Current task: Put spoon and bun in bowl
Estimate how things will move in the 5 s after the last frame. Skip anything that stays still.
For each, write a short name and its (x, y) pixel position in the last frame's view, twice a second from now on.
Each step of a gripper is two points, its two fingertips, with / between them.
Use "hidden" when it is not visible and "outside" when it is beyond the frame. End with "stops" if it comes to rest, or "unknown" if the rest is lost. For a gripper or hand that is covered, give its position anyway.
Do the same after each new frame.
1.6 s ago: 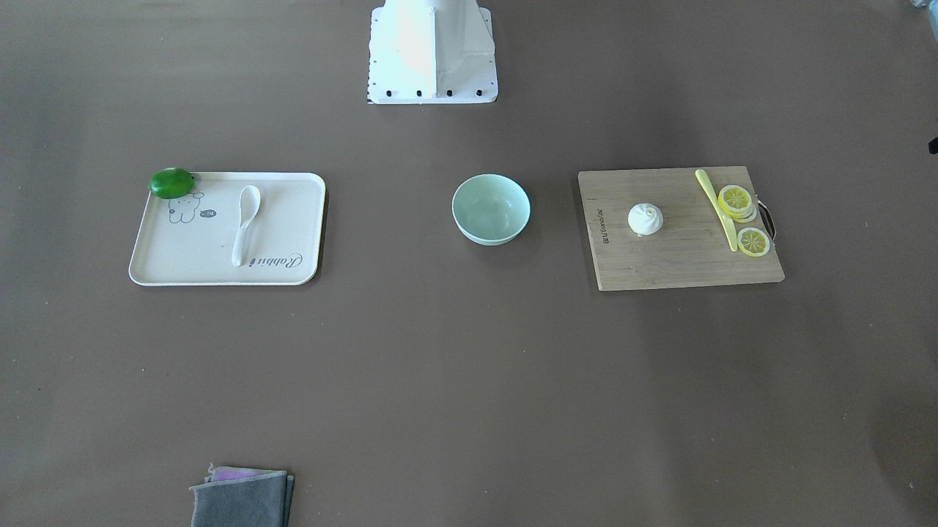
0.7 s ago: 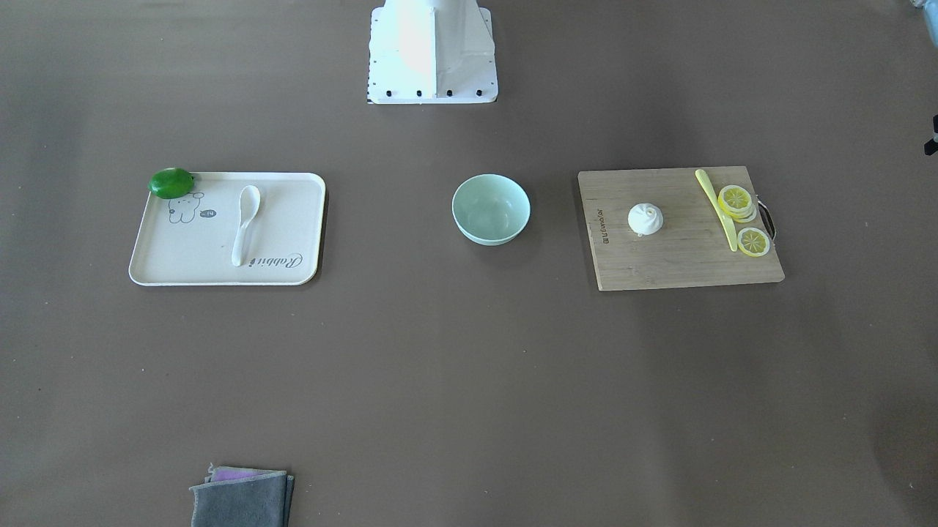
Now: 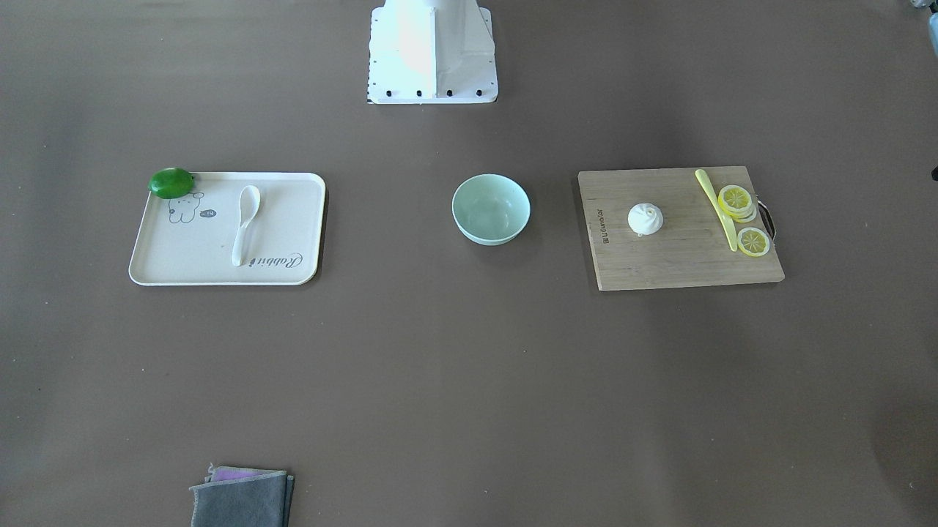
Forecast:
white ceramic spoon: (246, 221) (246, 221) (246, 221) (246, 221) (246, 221) (262, 224) (304, 221) (400, 208) (471, 211) (478, 222) (478, 224)
robot's left gripper: outside outside/(907, 173) (918, 209)/(864, 182) (913, 210)/(860, 183) (913, 210)/(860, 183) (914, 211)/(860, 183) (914, 211)/(861, 184) (913, 211)/(860, 184) (911, 211)/(858, 183) (911, 212)/(858, 185) (893, 215)/(841, 188)
robot's right gripper: outside (92, 202)/(30, 220) (215, 226)/(159, 232) (253, 236)/(205, 236) (259, 243)/(223, 242) (253, 245)/(242, 244) (306, 242)/(296, 241) (401, 226)/(392, 223) (475, 226)/(467, 222) (475, 225)/(462, 218) (468, 224)/(423, 206)

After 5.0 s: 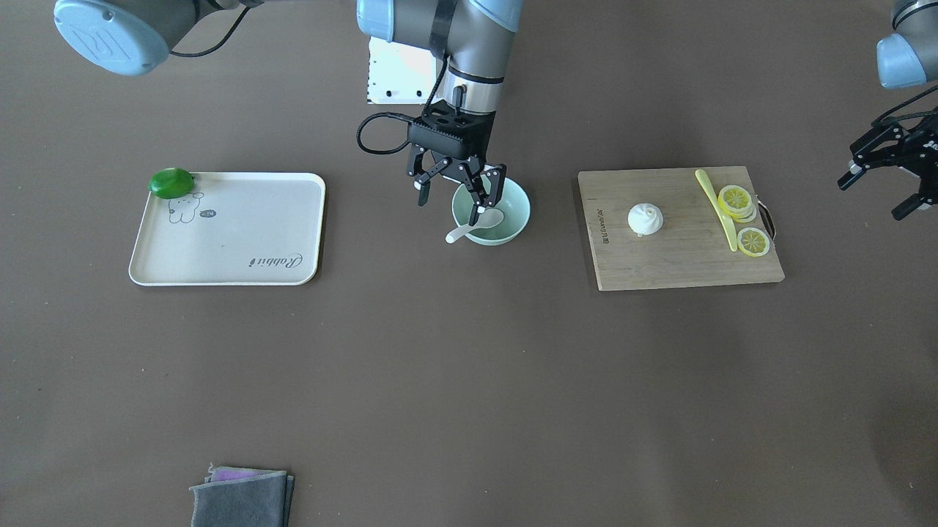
white steamed bun: (645, 218) (645, 218) (645, 218) (645, 219) (645, 221) (602, 217) (539, 212) (476, 207) (484, 206) (492, 205) (501, 205)
robot's left gripper: (894, 215)/(842, 187) (813, 221)/(763, 195) (729, 237)/(679, 213) (676, 232)/(631, 211) (663, 232)/(633, 218) (637, 227)/(626, 222) (543, 209)/(535, 205) (490, 201)/(476, 193) (510, 205)/(467, 180) (607, 228)/(564, 202) (795, 231)/(746, 202)
robot's right gripper: (469, 224)/(424, 207) (358, 191)/(299, 184) (227, 180)/(157, 185) (170, 184)/(97, 196) (170, 193)/(97, 206) (169, 194)/(96, 206) (168, 194)/(95, 207) (168, 195)/(96, 207) (162, 199)/(89, 211) (92, 214)/(12, 227) outside

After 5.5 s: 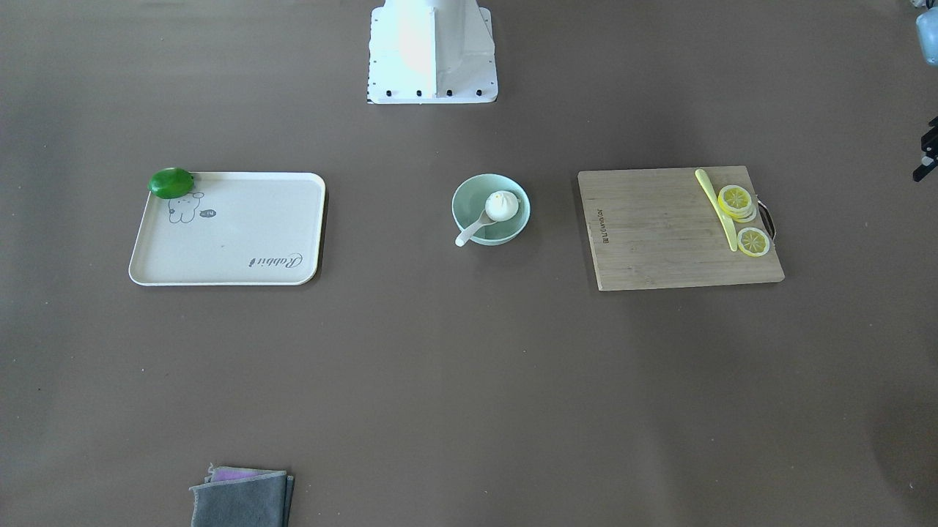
robot's left gripper: outside/(916, 179) outside outside outside stops

